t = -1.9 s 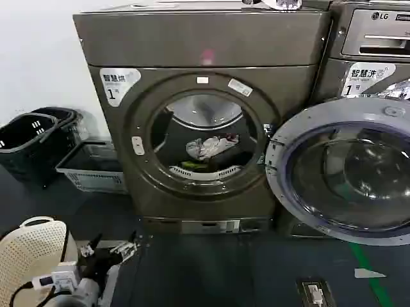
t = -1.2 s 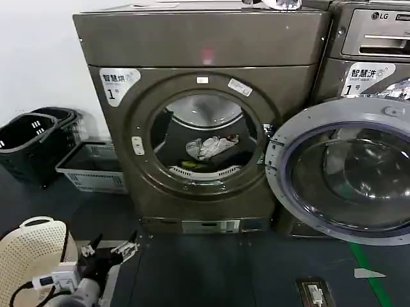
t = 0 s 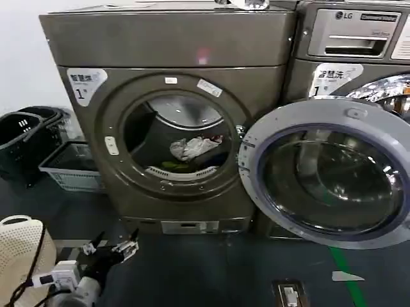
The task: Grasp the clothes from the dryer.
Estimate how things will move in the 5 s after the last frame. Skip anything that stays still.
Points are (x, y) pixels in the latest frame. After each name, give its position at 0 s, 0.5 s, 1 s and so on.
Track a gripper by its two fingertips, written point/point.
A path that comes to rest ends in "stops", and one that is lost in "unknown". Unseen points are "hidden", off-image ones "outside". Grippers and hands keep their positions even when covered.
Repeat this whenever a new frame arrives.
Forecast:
yellow-green garment: (176, 166) (168, 166) (168, 166) (167, 169) (164, 176) (162, 183) (160, 190) (159, 200) (157, 211) (158, 223) (159, 232)
black two-finger gripper: (104, 232)/(138, 228) (104, 231)/(139, 228) (106, 229)/(140, 226) (108, 226)/(142, 224) stops

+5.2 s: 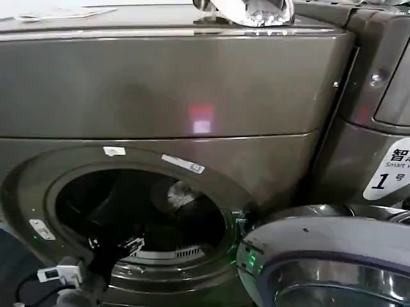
yellow-green garment: (160, 234) (160, 234) (160, 234) (160, 234) (160, 234) (160, 234) (160, 234) (160, 234) (164, 232) (165, 222) (166, 209)
black two-finger gripper: (110, 224)/(143, 223) (117, 212)/(148, 213) (127, 195)/(154, 201) (136, 194)/(152, 216) (145, 193)/(151, 221) (152, 198)/(152, 225) (160, 201)/(159, 226) (158, 207)/(158, 226) (157, 214)/(158, 222) (156, 204)/(158, 209) (156, 189)/(159, 193)

